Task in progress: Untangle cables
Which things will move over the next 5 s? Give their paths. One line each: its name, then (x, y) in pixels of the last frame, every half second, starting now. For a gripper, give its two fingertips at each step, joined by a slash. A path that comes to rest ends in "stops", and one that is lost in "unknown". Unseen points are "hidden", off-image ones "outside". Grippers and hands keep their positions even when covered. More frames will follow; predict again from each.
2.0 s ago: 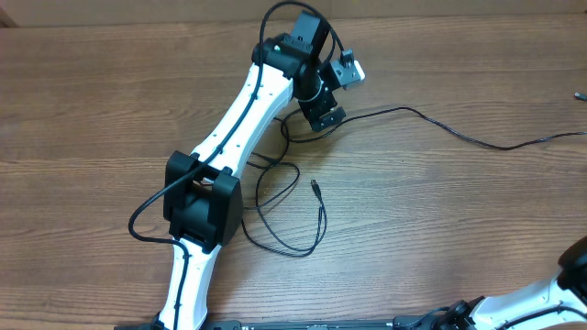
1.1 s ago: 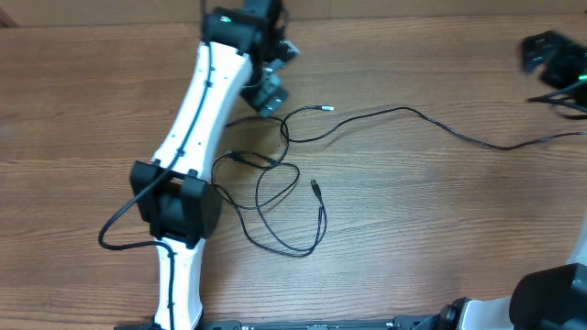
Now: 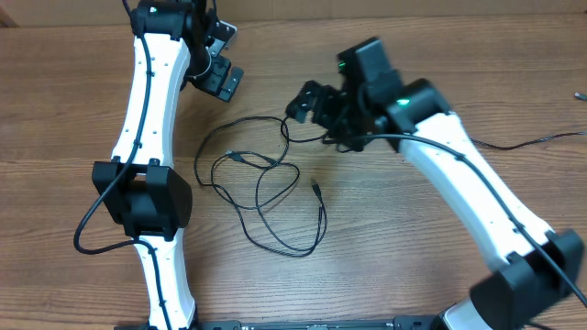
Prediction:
robot's left gripper: (193, 76)/(233, 93) (191, 71)/(231, 89) (192, 68)/(232, 86) (192, 64)/(232, 82) (193, 64)/(233, 81) (193, 64)/(233, 81) (195, 64)/(235, 81) (196, 61)/(236, 78) (197, 59)/(236, 77) (198, 59)/(237, 76) (202, 59)/(241, 77)
robot's right gripper: (291, 113)/(330, 133) (280, 125)/(317, 149) (286, 127)/(312, 150) (297, 125)/(311, 139) (305, 130)/(308, 133) (311, 149)/(311, 149) (290, 126)/(312, 143) (290, 118)/(315, 142) (295, 125)/(316, 147) (305, 127)/(318, 142) (316, 143)/(316, 143)

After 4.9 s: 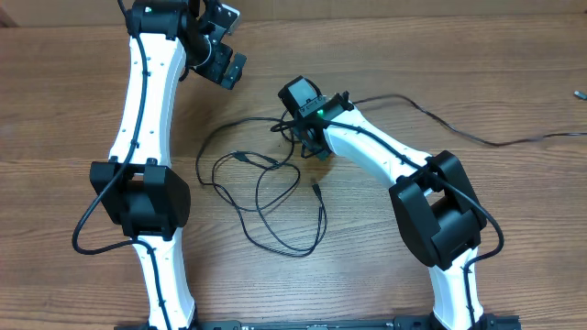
long black cable with silver plugs: (437, 119) (435, 120) (430, 126) (429, 126) (427, 122) (427, 110) (432, 100) (436, 96) (431, 99) (424, 103) (424, 103)
robot's left gripper: (202, 58)/(241, 77) (203, 61)/(241, 79) (203, 63)/(241, 81) (202, 64)/(241, 82) (202, 68)/(241, 86) (202, 72)/(240, 90) (202, 72)/(240, 90) (202, 71)/(240, 89) stops
robot's right gripper: (315, 137)/(315, 137) (314, 150)/(314, 150) (311, 148)/(311, 148) (303, 139)/(303, 139) (295, 119)/(295, 119) (317, 75)/(317, 75) (346, 44)/(346, 44) (352, 31)/(352, 31) (311, 39)/(331, 65) (344, 77)/(371, 106) (437, 85)/(462, 121)

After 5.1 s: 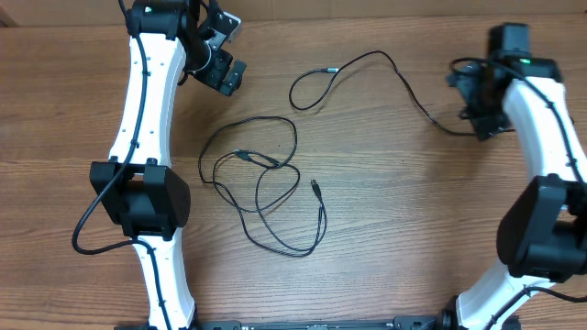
long black cable with silver plugs: (424, 103) (424, 103) (424, 103) (427, 100) (444, 88) (460, 89) stops
robot's right gripper: (456, 90)/(477, 128) (533, 110)/(540, 154) (535, 109)/(543, 149) (559, 98)/(559, 99) outside outside (577, 101)/outside (549, 92)/(573, 133) (375, 109)/(417, 126) (307, 145)/(352, 146) (290, 156)/(331, 155)

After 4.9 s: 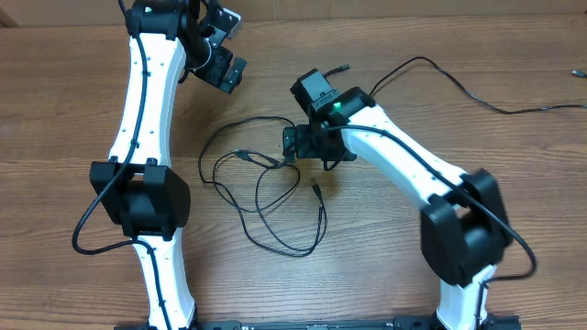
black cable with large USB plug: (258, 181) (258, 181) (261, 181) (265, 182) (271, 181) (286, 178) (295, 184) (296, 187) (296, 187) (297, 186) (307, 174)
robot's left gripper: (202, 62)/(240, 81) (202, 62)/(240, 81) (202, 62)/(240, 81) (202, 62)/(240, 81) (202, 62)/(240, 81) (202, 62)/(240, 81) (202, 62)/(240, 81) (202, 62)/(240, 81) (202, 62)/(240, 81) (202, 60)/(241, 79) (233, 63)/(267, 76)
robot's right gripper: (291, 155)/(333, 153) (274, 152)/(314, 151) (281, 153)/(309, 154) (298, 156)/(298, 156) (319, 150)/(319, 150) (335, 138)/(335, 138) (349, 154)/(349, 154) (348, 154)/(348, 154) (348, 154)/(348, 154) (348, 154)/(348, 154) (356, 109)/(356, 109)

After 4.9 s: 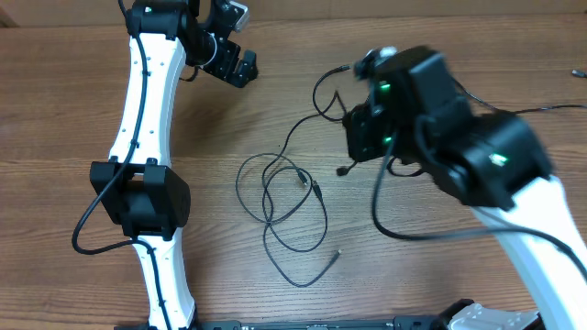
black cable with large USB plug: (301, 180) (333, 151) (365, 122) (377, 119) (381, 122) (378, 123) (376, 116) (374, 94) (356, 84) (322, 115) (310, 145)
short looped black cable: (283, 201) (291, 202) (299, 204) (304, 203) (309, 201) (316, 198) (312, 197) (303, 199) (294, 201) (289, 203) (290, 204)
robot's left gripper: (222, 59)/(258, 74) (280, 81)/(308, 94) (292, 93)/(321, 106) (315, 135)/(345, 149) (329, 136)/(350, 158) (346, 115)/(359, 149) (342, 114)/(361, 149) (317, 107)/(341, 140) (241, 89)/(282, 108) (184, 90)/(230, 100) (200, 97)/(244, 103)
robot's right gripper: (351, 123)/(351, 123) (399, 80)/(399, 80) (448, 57)/(448, 57) (473, 50)/(473, 50) (507, 57)/(507, 57) (481, 61)/(481, 61) (475, 44)/(475, 44) (496, 31)/(496, 31) (510, 34)/(510, 34) (510, 34)/(510, 34) (503, 58)/(503, 58)

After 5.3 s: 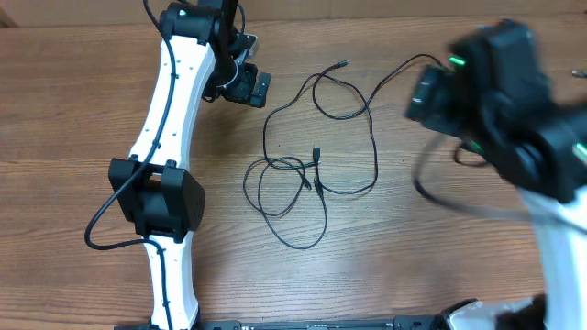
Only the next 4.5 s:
black cable with large USB plug: (310, 145) (310, 145) (310, 145) (310, 145) (309, 143) (314, 138) (319, 132) (322, 128) (323, 126) (322, 123)
robot's left gripper: (222, 96)/(263, 103) (222, 95)/(264, 102) (217, 93)/(259, 99) (218, 91)/(259, 98) (222, 91)/(262, 98) (274, 96)/(299, 116) (322, 87)/(335, 124) (324, 114)/(329, 146) (317, 98)/(321, 135) (314, 66)/(330, 104)
robot's right gripper: (421, 93)/(480, 110) (364, 121)/(407, 148) (343, 162)/(369, 191) (355, 193)/(355, 194) (353, 158)/(353, 158) (380, 91)/(380, 91) (393, 100)/(393, 100) (413, 103)/(413, 103) (407, 99)/(407, 99) (400, 89)/(400, 89)

